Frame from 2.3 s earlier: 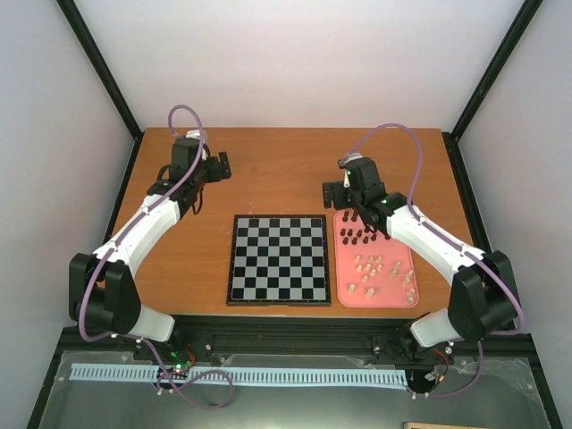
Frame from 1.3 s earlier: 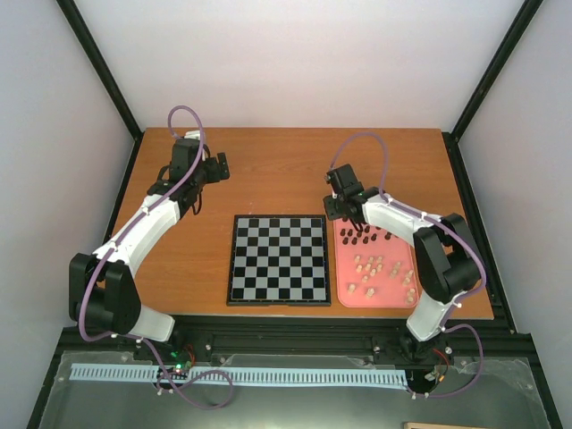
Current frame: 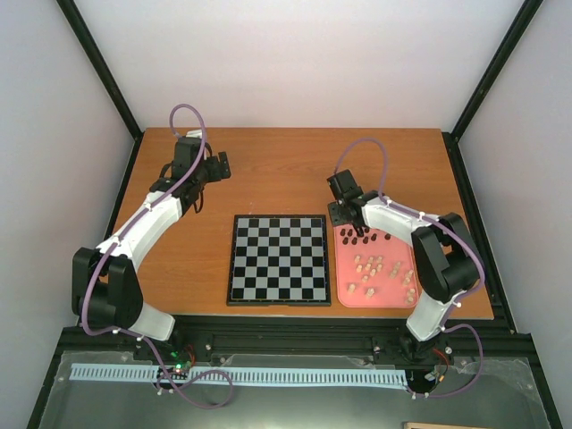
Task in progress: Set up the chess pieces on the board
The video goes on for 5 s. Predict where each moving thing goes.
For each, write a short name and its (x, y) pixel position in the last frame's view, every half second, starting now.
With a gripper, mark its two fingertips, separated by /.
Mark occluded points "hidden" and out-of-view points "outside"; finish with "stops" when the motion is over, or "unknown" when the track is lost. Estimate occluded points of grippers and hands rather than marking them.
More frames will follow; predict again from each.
robot's right gripper: (337, 214)/(350, 210) (341, 215)/(350, 213) (343, 217)/(347, 216) (340, 209)/(344, 208) (296, 205)/(299, 204) (265, 207)/(268, 205) (272, 218)/(276, 216) stops

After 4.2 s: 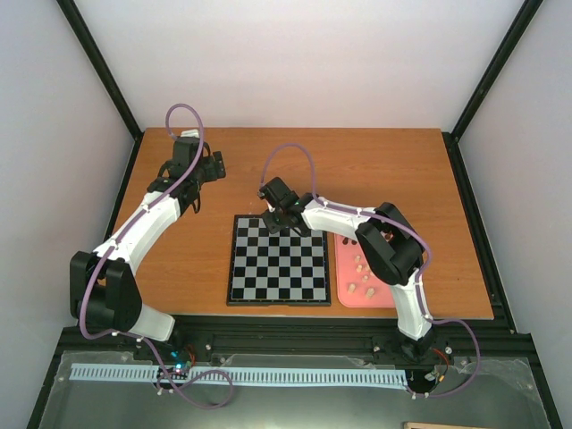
robot's right gripper: (271, 219)/(275, 217) (272, 219)/(275, 217) (273, 219)/(276, 217) (272, 221)/(277, 218) (270, 231)/(281, 224) (283, 212)/(302, 202) (344, 211)/(362, 208) (349, 212)/(364, 211) (350, 214)/(361, 213) (353, 211)/(358, 211) (349, 198)/(354, 198)

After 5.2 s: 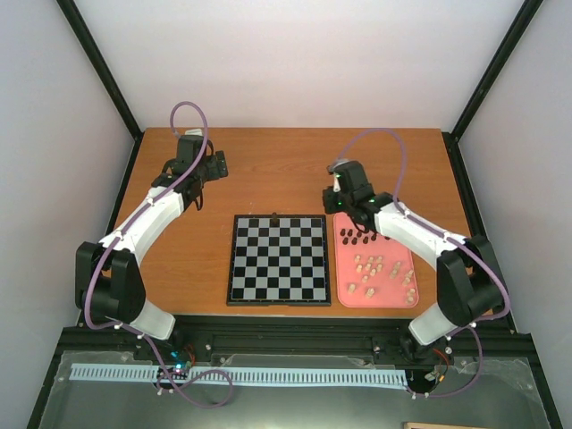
robot's right gripper: (328, 194)/(332, 193) (287, 205)/(291, 203) (280, 213)/(284, 211) (280, 214)/(284, 213) (279, 214)/(284, 212) (279, 217)/(287, 213) (285, 212)/(297, 206) (350, 203)/(364, 201) (369, 214)/(383, 214) (372, 209)/(385, 210) (385, 203)/(398, 205)

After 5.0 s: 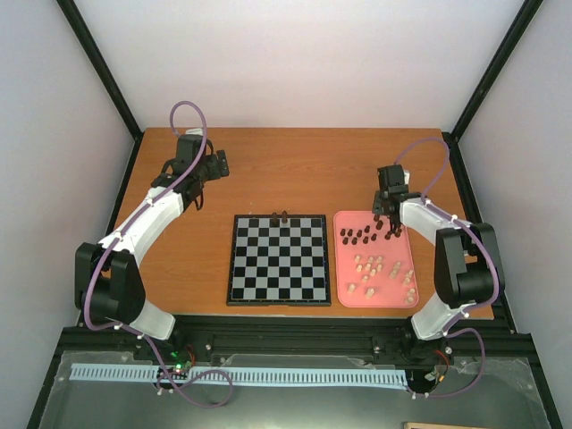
robot's left gripper: (189, 163)/(221, 157) (189, 163)/(221, 157) (189, 163)/(221, 157) (189, 163)/(221, 157) (189, 163)/(221, 157) (183, 160)/(217, 154) (177, 157)/(211, 150) stops
robot's right gripper: (386, 203)/(399, 205) (390, 206)/(401, 208) (388, 211)/(397, 213) (391, 211)/(395, 211) (378, 188)/(382, 188) (289, 171)/(292, 170) (258, 197)/(261, 196) (259, 213)/(262, 211) stops

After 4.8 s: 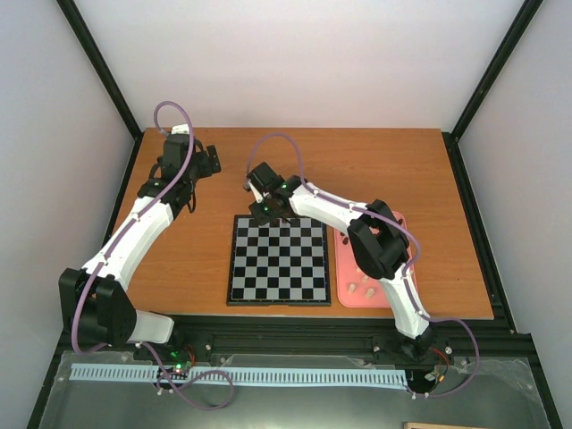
robot's right gripper: (259, 214)/(262, 213) (258, 215)/(261, 213) (259, 213)/(263, 211) (258, 213)/(262, 210) (257, 215)/(262, 211) (261, 216)/(265, 213) (262, 217)/(265, 214) (260, 219)/(264, 215) (258, 216)/(266, 209) (281, 202)/(300, 191) (378, 200)/(404, 202)

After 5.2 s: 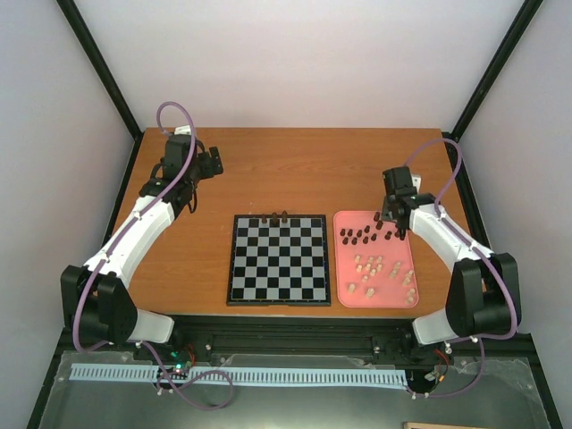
robot's right gripper: (394, 210)/(415, 214) (396, 218)/(410, 221) (396, 221)/(406, 223) (398, 222)/(402, 222) (393, 190)/(397, 191) (312, 194)/(315, 194) (295, 210)/(298, 209) (293, 216)/(296, 214) (294, 219)/(297, 218) (294, 218)/(297, 217) (291, 222)/(303, 216)

